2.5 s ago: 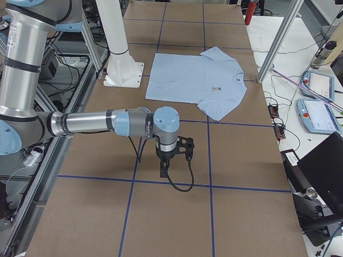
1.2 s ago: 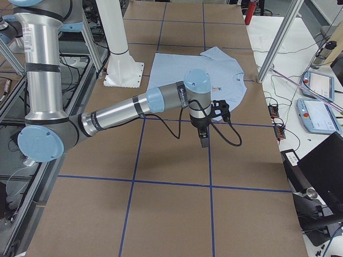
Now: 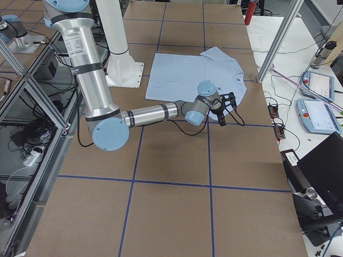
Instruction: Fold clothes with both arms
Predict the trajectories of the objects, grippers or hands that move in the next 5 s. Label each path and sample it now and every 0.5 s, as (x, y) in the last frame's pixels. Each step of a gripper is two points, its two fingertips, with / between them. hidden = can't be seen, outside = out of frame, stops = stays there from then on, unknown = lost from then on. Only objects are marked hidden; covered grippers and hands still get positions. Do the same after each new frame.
robot's left gripper: outside outside outside outside outside outside outside outside outside outside/(208, 2) (218, 18)/(216, 22)
robot's right gripper: (222, 111)/(224, 123) (218, 112)/(219, 121) (217, 116)/(218, 122) (218, 120)/(218, 120) (221, 112)/(221, 112) (222, 93)/(222, 93) (216, 86)/(216, 86) (217, 83)/(217, 86) (224, 75)/(223, 84) (233, 75)/(235, 85) (235, 91)/(241, 103)

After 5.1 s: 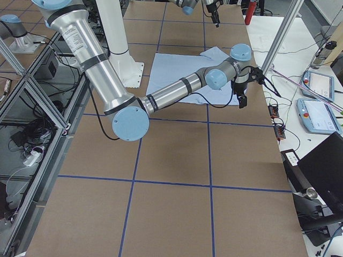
robot's left gripper: (219, 23)/(217, 27) (219, 41)/(219, 44) (217, 46)/(217, 49) (216, 47)/(216, 49) (215, 49)/(215, 50) (216, 51)/(216, 51) (220, 54)/(220, 54) (218, 60)/(218, 60) (217, 63)/(217, 64) (214, 56)/(213, 62) (204, 49)/(202, 54)
robot's right gripper: (235, 94)/(241, 107) (234, 102)/(240, 115) (233, 103)/(239, 117) (233, 104)/(239, 118) (233, 104)/(239, 118) (233, 104)/(239, 117) (233, 104)/(239, 117) (233, 104)/(239, 118) (233, 104)/(238, 118) (227, 99)/(231, 113) (204, 89)/(204, 102)

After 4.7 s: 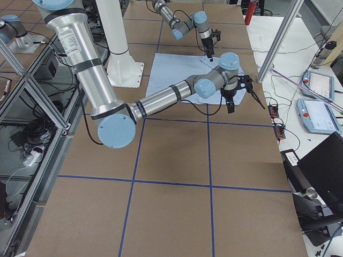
robot's left gripper: (211, 53)/(209, 59) (198, 47)/(196, 52) (182, 45)/(181, 49) (170, 47)/(170, 52) (163, 51)/(164, 55) (158, 53)/(158, 57) stops
robot's right gripper: (220, 95)/(222, 109) (194, 87)/(193, 99) (172, 82)/(167, 94) (163, 83)/(157, 92) (162, 83)/(156, 92) (162, 83)/(156, 92) (162, 82)/(156, 92) (162, 82)/(156, 92) (162, 82)/(156, 92) (161, 82)/(155, 91) (158, 83)/(152, 89)

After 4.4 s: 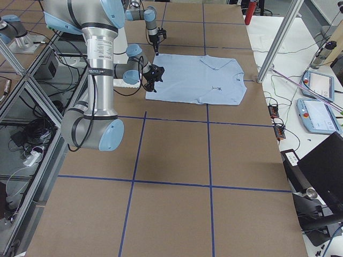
light blue t-shirt: (196, 80) (196, 79) (196, 79) (196, 79) (196, 79) (196, 79) (196, 79) (196, 79) (192, 78) (188, 77) (184, 76)
robot's left gripper: (158, 55)/(158, 56) (157, 55)/(157, 55) (157, 53)/(157, 53) (156, 53)/(156, 53) (156, 53)/(156, 53) (156, 53)/(156, 53) (156, 53)/(156, 53) (156, 53)/(156, 53) (153, 43)/(153, 44) (149, 26)/(148, 26) (167, 24)/(167, 24)
robot's right gripper: (161, 82)/(156, 92) (158, 82)/(153, 89) (156, 90)/(151, 96) (153, 92)/(148, 97) (151, 93)/(146, 98) (150, 94)/(146, 99) (149, 96)/(146, 99) (148, 96)/(148, 96) (141, 81)/(141, 81) (140, 70)/(140, 70) (154, 65)/(154, 66)

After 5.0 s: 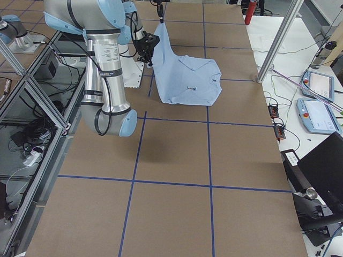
light blue t-shirt: (184, 76) (189, 78) (194, 80) stops
robot's left gripper: (165, 24)/(165, 24) (184, 28)/(184, 28) (199, 36)/(199, 36) (210, 49)/(210, 49) (213, 54)/(213, 54) (212, 56)/(212, 56) (207, 49)/(206, 53) (191, 47)/(189, 52) (184, 51)/(182, 55) (180, 55)/(179, 58) (179, 56)/(178, 58)
robot's right gripper: (153, 66)/(153, 66) (172, 65)/(172, 65) (193, 75)/(193, 75) (205, 88)/(205, 88) (208, 96)/(208, 96) (208, 97)/(208, 98) (212, 93)/(209, 99) stops

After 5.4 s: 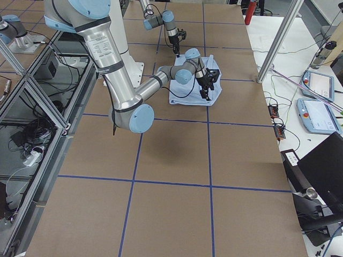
light blue t-shirt: (195, 80) (200, 75) (206, 70) (211, 65) (212, 65) (212, 65) (212, 65) (212, 66) (210, 67) (208, 69) (206, 71)
robot's left gripper: (179, 57)/(179, 57) (184, 53)/(184, 53) (209, 46)/(209, 46) (229, 44)/(229, 44) (231, 40)/(230, 45) (229, 37)/(226, 44) (228, 38)/(225, 45) (226, 40)/(223, 46) (225, 40)/(222, 47) stops
robot's right gripper: (213, 91)/(209, 100) (213, 91)/(209, 100) (213, 90)/(209, 100) (213, 89)/(209, 98) (212, 80)/(208, 90) (211, 78)/(207, 85) (205, 79)/(202, 84) (203, 80)/(200, 84) (201, 82)/(201, 82) (197, 83)/(197, 83) (176, 85)/(176, 85)

